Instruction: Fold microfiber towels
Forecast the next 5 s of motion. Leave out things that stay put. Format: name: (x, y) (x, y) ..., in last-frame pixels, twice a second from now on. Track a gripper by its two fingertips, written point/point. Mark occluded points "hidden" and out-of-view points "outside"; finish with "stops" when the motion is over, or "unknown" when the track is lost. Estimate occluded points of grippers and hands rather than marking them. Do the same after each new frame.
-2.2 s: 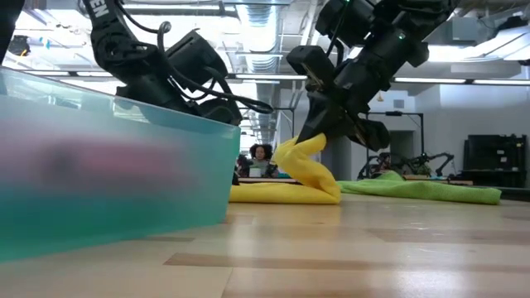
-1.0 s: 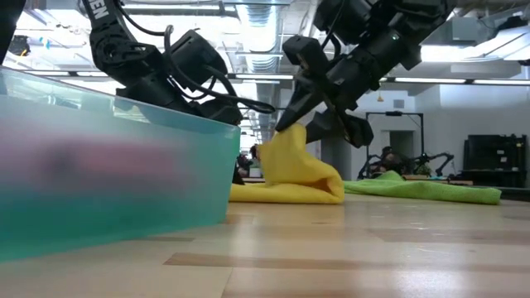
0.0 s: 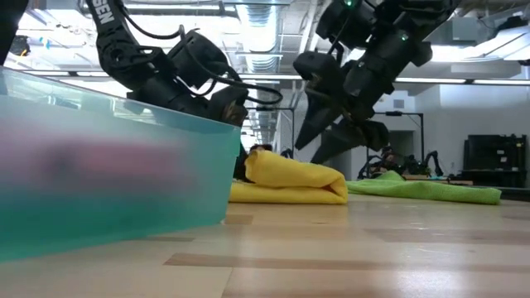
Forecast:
yellow microfiber towel: (283, 180) (286, 176) (284, 180) (283, 182) (283, 182) (283, 186) (277, 187) stops
robot's left gripper: (258, 180)/(258, 180) (268, 164)/(268, 164) (256, 167)/(256, 167) (232, 148)/(232, 148) (273, 115)/(273, 115) (283, 177)/(283, 177) (272, 188)/(272, 188) (271, 178)/(271, 178) (259, 163)/(259, 163) (224, 136)/(226, 135) (198, 152)/(217, 146)
robot's right gripper: (298, 146)/(315, 161) (299, 148)/(315, 163) (294, 145)/(309, 158) (295, 146)/(310, 158) (317, 151)/(330, 161) (345, 173)/(358, 180) (314, 145)/(324, 158) (302, 188)/(313, 195) (300, 141)/(312, 154) (318, 130)/(331, 143) (342, 152)/(361, 164)

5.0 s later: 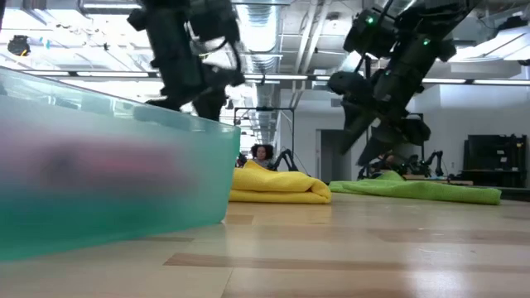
yellow microfiber towel: (273, 186) (266, 186) (259, 186) (253, 186) (258, 185) hidden hidden hidden hidden (232, 43) (181, 48)
translucent teal plastic bin: (104, 168) (104, 168) (104, 168) (104, 168) (104, 168) (141, 163) (189, 157) (236, 151) (250, 151) (261, 151) (261, 151)
pink folded towel: (89, 163) (89, 163) (89, 163) (89, 163) (89, 163) (123, 161) (165, 159) (207, 157) (229, 156) (247, 156) (247, 156)
robot's left gripper: (198, 152)/(217, 146) (203, 184)/(223, 171) (193, 196)/(212, 184) (198, 185)/(216, 170) (105, 113)/(113, 108) (23, 118)/(24, 118) (15, 145)/(15, 145) (122, 182)/(122, 182) (201, 168)/(201, 168) (144, 125)/(144, 125) (123, 79)/(123, 79)
robot's right gripper: (342, 152)/(361, 164) (324, 175)/(346, 190) (288, 184)/(310, 204) (288, 194)/(291, 197) (295, 187)/(296, 188) (299, 160)/(301, 162) (298, 112)/(299, 114) (309, 75)/(310, 77) (308, 37)/(308, 39) outside outside

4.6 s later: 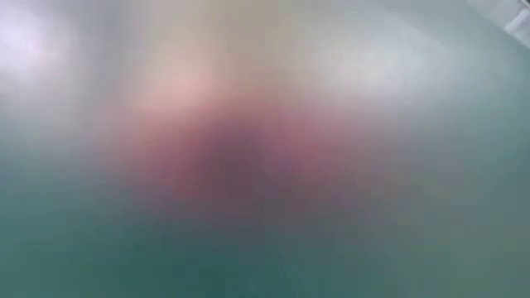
yellow microfiber towel: (224, 41) (170, 50) (137, 56) (131, 65) (150, 72) (179, 74) (203, 78) (224, 84) (232, 87) (232, 87) (156, 108)
translucent teal plastic bin: (261, 151) (261, 151) (261, 151) (261, 151) (262, 150) (264, 149) (265, 149) (265, 149) (265, 149) (265, 149) (163, 166)
pink folded towel: (247, 156) (247, 156) (247, 156) (247, 156) (251, 160) (258, 167) (263, 176) (267, 188) (269, 192) (269, 192) (162, 184)
robot's left gripper: (133, 113)/(133, 113) (123, 78)/(123, 78) (121, 73)/(121, 73) (120, 73)/(120, 73) (121, 73)/(121, 73) (125, 75)/(126, 74) (123, 78)/(128, 71) (132, 54)/(136, 43) (127, 77)/(128, 73) (129, 123)/(129, 123) (82, 171)/(82, 171)
robot's right gripper: outside outside outside outside (265, 3)/(270, 10) (361, 44)/(374, 56) (348, 3)/(383, 37) (396, 8)/(436, 45) outside/(508, 24) outside/(511, 16) (500, 24)/(517, 38)

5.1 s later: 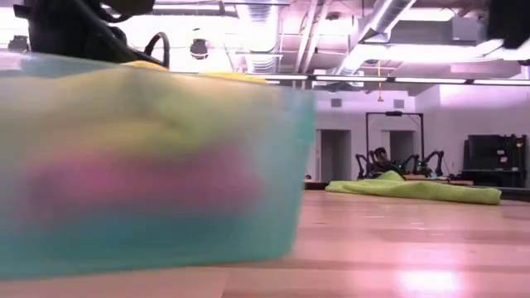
yellow microfiber towel: (141, 112) (99, 125) (83, 131) stops
green microfiber towel: (410, 189) (410, 189) (410, 189) (408, 188) (405, 187) (402, 185) (419, 192) (436, 198) (443, 200) stops
translucent teal plastic bin: (142, 170) (99, 169) (81, 169) stops
pink folded towel: (141, 182) (93, 180) (75, 179) stops
robot's left gripper: (82, 162)/(82, 162) (16, 146)/(16, 146) (79, 52)/(81, 44) (190, 34)/(196, 15) (222, 59)/(229, 42) (224, 62)/(232, 46) (265, 88)/(273, 71) (327, 137)/(335, 119) (339, 175)/(352, 165) (337, 177)/(350, 171) (340, 185)/(349, 180)
robot's right gripper: (480, 40)/(498, 48) (384, 87)/(400, 83) (389, 76)/(404, 74) (461, 144)/(474, 138) (470, 178)/(481, 168) (434, 175)/(435, 175) (418, 100)/(420, 103) (511, 118)/(516, 127) outside outside outside

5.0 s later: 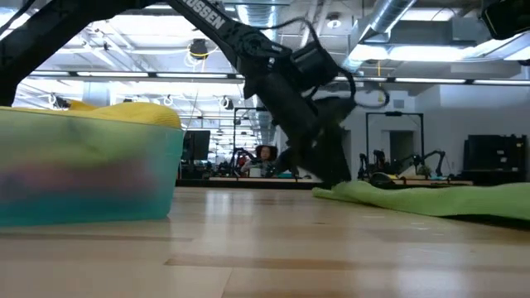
green microfiber towel: (443, 200) (443, 201) (443, 201) (443, 201) (442, 202) (430, 203) (402, 204) stops
robot's left gripper: (340, 185)/(349, 180) (322, 163)/(322, 163) (336, 159)/(343, 155) (339, 175)/(349, 172) (341, 191)/(346, 189) (320, 178)/(320, 178) (252, 150)/(252, 150) (242, 157)/(242, 157) (245, 157)/(245, 157) (246, 157)/(246, 157) (256, 154)/(256, 154)
robot's right gripper: outside (512, 97)/(527, 120) (498, 100)/(514, 121) (505, 99)/(520, 120) (501, 97)/(516, 118) (475, 115)/(493, 128) (407, 159)/(421, 159) (402, 128)/(410, 131) outside/(527, 144) outside outside

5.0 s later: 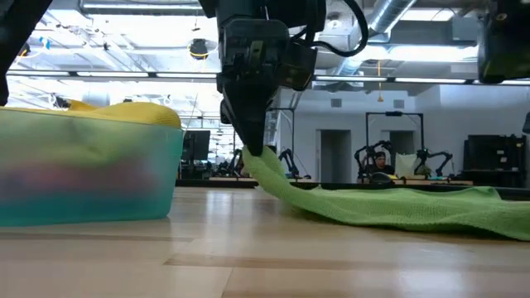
green microfiber towel: (399, 206) (402, 166) (410, 174) (412, 177) (397, 180) (389, 188) (389, 195) stops
robot's left gripper: (256, 154)/(256, 154) (237, 146)/(237, 146) (298, 138)/(298, 137) (307, 143)/(307, 143) (313, 142)/(313, 142) (309, 144)/(310, 143) (303, 147)/(316, 140) (304, 158)/(304, 158) (291, 186)/(291, 186) (284, 198)/(284, 198) (289, 197)/(289, 197)
robot's right gripper: outside outside outside (515, 140)/(515, 140) (499, 159)/(499, 159) (477, 167)/(481, 164) (466, 171)/(480, 160) (408, 138)/(420, 138) (346, 164)/(347, 165) (349, 191)/(350, 191) (341, 157)/(341, 157)

